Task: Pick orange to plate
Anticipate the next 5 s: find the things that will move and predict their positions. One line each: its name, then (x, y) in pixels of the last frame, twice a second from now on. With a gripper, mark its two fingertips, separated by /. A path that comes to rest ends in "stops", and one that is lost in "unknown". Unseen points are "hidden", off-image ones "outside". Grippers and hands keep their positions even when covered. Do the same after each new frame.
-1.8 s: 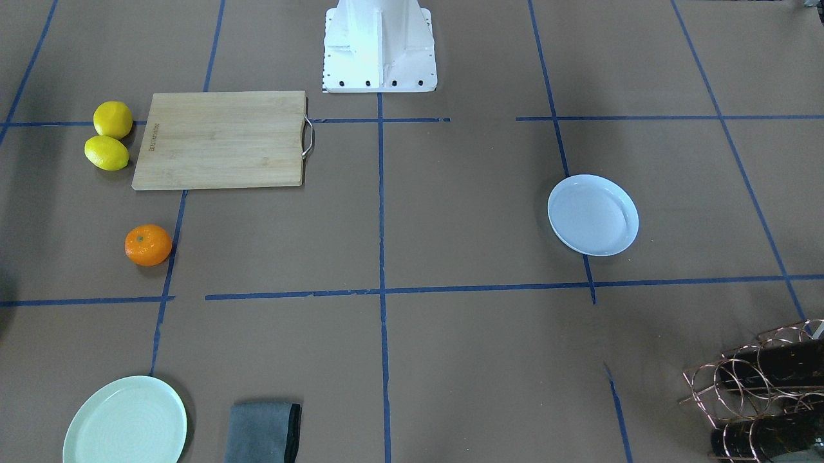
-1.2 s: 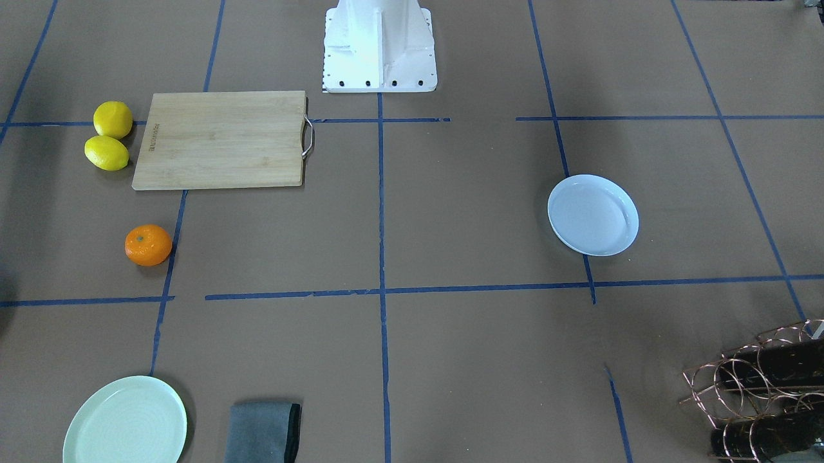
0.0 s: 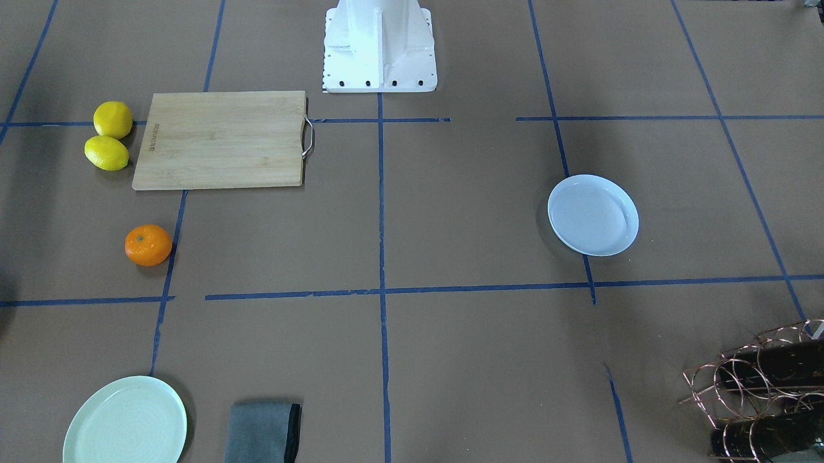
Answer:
pale blue plate: (592, 215) (592, 215) (592, 215) (592, 215) (592, 215) (591, 215) (556, 216) (510, 221) (447, 231) (384, 241) (380, 242)
robot's left gripper: outside (804, 207)/(753, 190) (693, 215)/(664, 211) (663, 215)/(637, 213) (645, 214)/(624, 213) (632, 215)/(620, 214) (606, 214)/(605, 214) (537, 237)/(536, 237) (450, 244)/(448, 244) (425, 244)/(424, 243) (447, 247)/(418, 240)

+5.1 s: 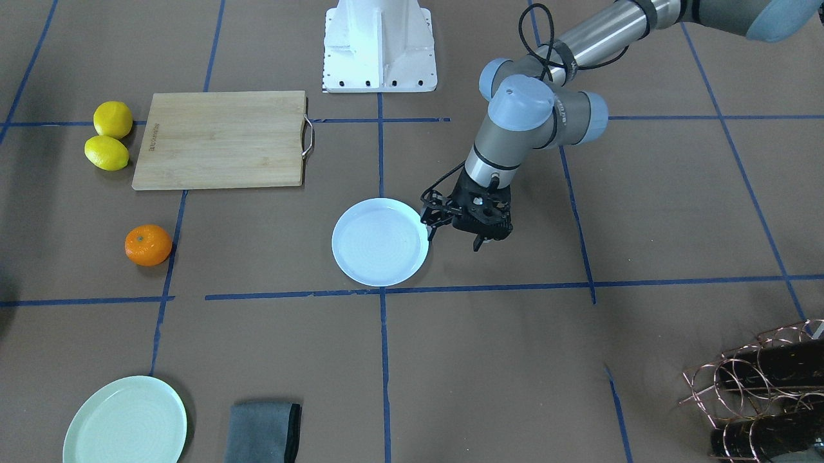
orange: (148, 244) (148, 244) (148, 244) (148, 244) (148, 244) (148, 244) (148, 244) (148, 244) (197, 244) (281, 243) (339, 243)
robot's left gripper: (459, 248)/(423, 239) (609, 241)/(557, 223) (822, 234)/(759, 220) outside outside stops
robot's right gripper: outside outside (21, 216)/outside (96, 229)/(36, 256) (144, 236)/(87, 255) (166, 235)/(114, 250) (173, 238)/(123, 251) (172, 243)/(122, 255) (182, 244)/(141, 255) (285, 239)/(244, 248) (381, 247)/(342, 250)

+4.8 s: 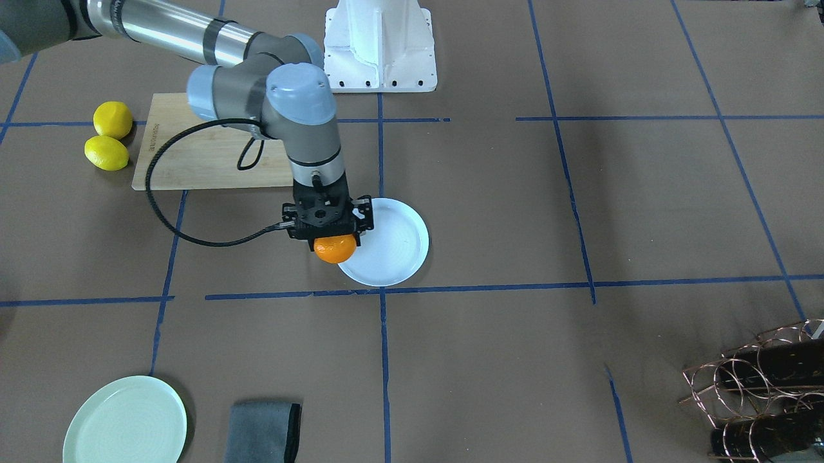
orange: (333, 243) (349, 242) (365, 241) (381, 239) stops
robot's right gripper: (353, 244)/(313, 248) (398, 247)/(360, 249) (400, 245)/(362, 246) (402, 244)/(355, 248) (306, 269)/(247, 284) (28, 284)/outside outside outside outside outside outside

